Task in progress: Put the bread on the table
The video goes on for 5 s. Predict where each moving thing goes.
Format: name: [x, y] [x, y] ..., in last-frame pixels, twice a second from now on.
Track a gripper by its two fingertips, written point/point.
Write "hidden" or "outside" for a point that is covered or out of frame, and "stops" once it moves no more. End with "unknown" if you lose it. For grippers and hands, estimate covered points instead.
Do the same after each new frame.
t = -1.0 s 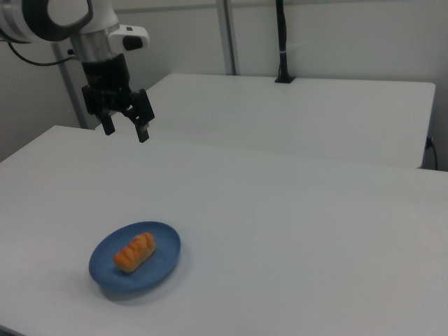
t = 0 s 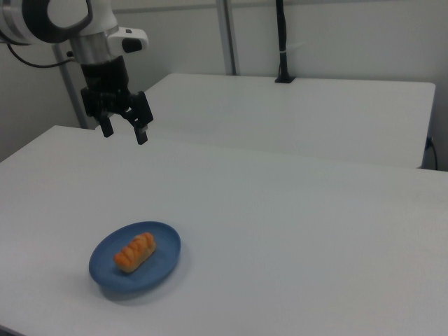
golden bread roll: [135, 252] [135, 252] [135, 252] [135, 252] [135, 252] [135, 252] [133, 233] [130, 214] [127, 194] [137, 173] [146, 152]
gripper: [143, 142]/[112, 136] [122, 167]/[91, 160] [130, 199]/[102, 190] [143, 231]/[117, 220] [149, 249]/[125, 238] [150, 257]/[128, 247] [146, 256]/[134, 251] [144, 246]/[133, 241] [137, 199]/[126, 195] [138, 155]/[125, 152] [153, 151]/[141, 149]

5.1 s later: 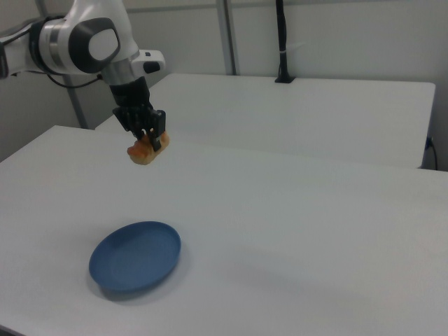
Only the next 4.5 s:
golden bread roll: [148, 147] [139, 148] [129, 148] [126, 153] [130, 161] [132, 168] stops
gripper: [158, 149]/[146, 146] [160, 140]/[149, 138] [138, 144]/[127, 142] [133, 154]/[122, 152] [137, 166]/[125, 163] [140, 168]/[121, 164] [140, 154]/[116, 150] [138, 133]/[114, 128] [148, 141]/[121, 138] [158, 145]/[127, 141]

